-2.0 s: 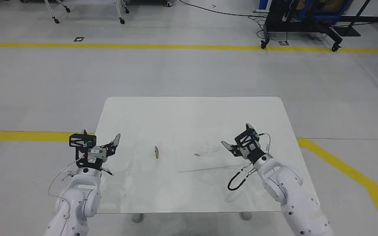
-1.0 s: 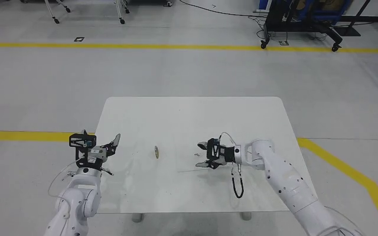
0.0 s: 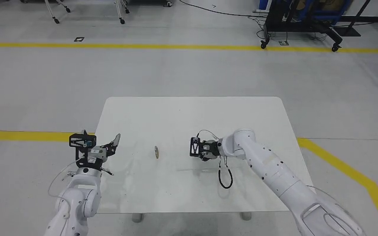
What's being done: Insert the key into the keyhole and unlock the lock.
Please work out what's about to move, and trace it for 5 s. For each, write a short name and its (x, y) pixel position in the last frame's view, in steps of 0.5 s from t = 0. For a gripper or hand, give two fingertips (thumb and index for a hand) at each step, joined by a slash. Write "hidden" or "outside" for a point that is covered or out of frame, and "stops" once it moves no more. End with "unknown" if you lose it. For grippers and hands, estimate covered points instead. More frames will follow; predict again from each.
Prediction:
small metal key: hidden hidden hidden hidden hidden (206, 140) (210, 132) (212, 124) (199, 122) (192, 124) (188, 126)
robot's left gripper: (86, 132)/(124, 136) (86, 132)/(124, 136) (126, 125)/(156, 147) (169, 119)/(186, 148) (167, 125)/(181, 152) (165, 118)/(181, 143) (150, 114)/(177, 133) (150, 115)/(175, 136) (173, 115)/(178, 132) (185, 122)/(187, 133) (188, 125)/(189, 130)
robot's right gripper: (193, 154)/(193, 154) (194, 149)/(194, 149) (194, 149)/(194, 149) (194, 149)/(194, 149) (195, 145)/(195, 145) (203, 139)/(204, 139) (210, 127)/(210, 126) (216, 120)/(216, 120) (200, 116)/(200, 116) (195, 117)/(195, 117) (189, 121)/(189, 121)

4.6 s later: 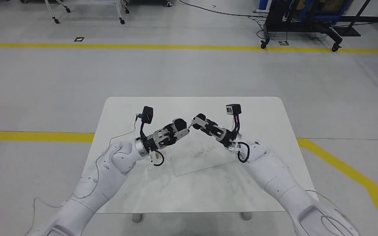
small metal key: (191, 125) (188, 127) (186, 128) (185, 128) (183, 129) (188, 140) (190, 147) (191, 147) (196, 144) (211, 136) (217, 133)
robot's left gripper: (186, 123)/(188, 133) (187, 125)/(188, 129) (188, 127)/(188, 127) (183, 124)/(183, 124) (183, 131)/(183, 131) (190, 144)/(190, 144) (190, 148)/(190, 148) (191, 149)/(191, 150) (180, 133)/(183, 148) (175, 127)/(179, 151) (142, 135)/(164, 158)
robot's right gripper: (194, 118)/(194, 118) (189, 122)/(189, 121) (189, 120)/(189, 120) (190, 125)/(189, 120) (192, 130)/(191, 118) (194, 153)/(198, 137) (192, 150)/(195, 140) (191, 149)/(191, 149) (202, 143)/(202, 142) (219, 135)/(220, 134) (220, 135)/(220, 134)

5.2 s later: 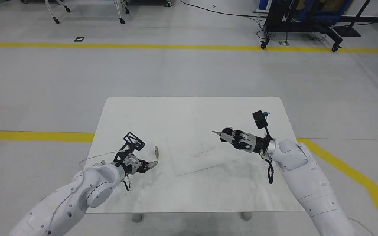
small metal key: (217, 133) (217, 133) (217, 133) (217, 133) (217, 133) (217, 133) (217, 133) (217, 133) (217, 133) (211, 133) (203, 133)
brass padlock: (157, 152) (157, 152) (158, 151) (158, 151) (156, 151) (155, 152) (155, 151) (155, 151) (157, 148) (160, 143) (163, 138)
robot's left gripper: (136, 145)/(160, 166) (147, 149)/(159, 160) (155, 148)/(166, 156) (160, 148)/(160, 148) (157, 148)/(158, 148) (157, 148)/(157, 148) (157, 149)/(158, 149) (155, 149)/(157, 151) (155, 148)/(155, 148) (159, 141)/(159, 141) (163, 132)/(164, 132)
robot's right gripper: (220, 135)/(220, 134) (220, 135)/(220, 134) (220, 135)/(220, 134) (220, 135)/(220, 134) (220, 135)/(220, 134) (220, 135)/(220, 134) (220, 135)/(220, 134) (220, 135)/(220, 134) (220, 135)/(220, 134) (220, 135)/(220, 134) (207, 135)/(207, 135)

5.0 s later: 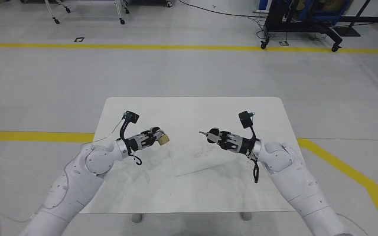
small metal key: (203, 133) (200, 132) (195, 129) (191, 125) (198, 129) (203, 131) (202, 131) (200, 132) (187, 139) (191, 137) (190, 135)
brass padlock: (163, 138) (165, 143) (168, 140) (172, 137) (180, 138) (186, 136) (187, 134) stops
robot's left gripper: (163, 132)/(164, 132) (167, 137)/(167, 137) (175, 129)/(175, 129) (175, 129)/(175, 129) (185, 135)/(185, 135) (191, 134)/(191, 133) (191, 132)/(191, 132) stops
robot's right gripper: (207, 135)/(207, 135) (203, 134)/(203, 134) (194, 126)/(194, 125) (194, 126)/(194, 125) (202, 131)/(202, 131) (206, 134)/(206, 134) (201, 132)/(202, 131) (202, 134)/(202, 134) (189, 140)/(189, 140) (194, 139)/(193, 139) (193, 137)/(193, 137)

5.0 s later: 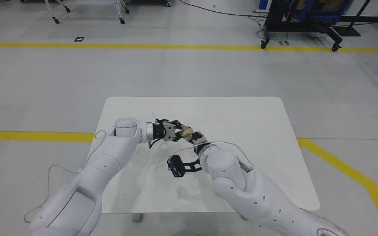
small metal key: (190, 135) (191, 132) (187, 131) (188, 126) (188, 127) (187, 131) (189, 130) stops
brass padlock: (187, 132) (187, 131) (185, 126) (182, 123) stops
robot's left gripper: (193, 130)/(193, 129) (192, 129)/(192, 129) (190, 123)/(190, 123) (186, 120)/(186, 120) (183, 118)/(183, 117) (184, 116)/(184, 115) (183, 116)/(183, 116) (184, 118)/(184, 118) stops
robot's right gripper: (193, 137)/(193, 137) (193, 134)/(193, 134) (186, 135)/(186, 134) (189, 125)/(189, 124) (194, 124)/(194, 124) (191, 131)/(191, 131) (192, 129)/(192, 129) (192, 127)/(192, 127) (192, 126)/(192, 126) (190, 128)/(190, 128) (185, 129)/(185, 129)

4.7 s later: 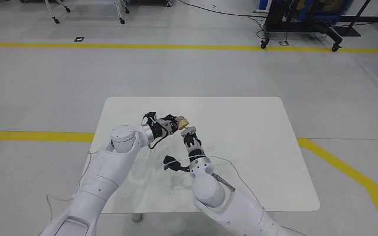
robot's right gripper: (188, 128)/(188, 128) (187, 128)/(187, 128) (192, 128)/(192, 128) (187, 130)/(187, 130) (186, 135)/(186, 134) (188, 133)/(188, 133) (187, 132)/(187, 132) (189, 130)/(188, 129) (196, 140)/(185, 123) (188, 143)/(195, 123) (190, 140)/(190, 140)

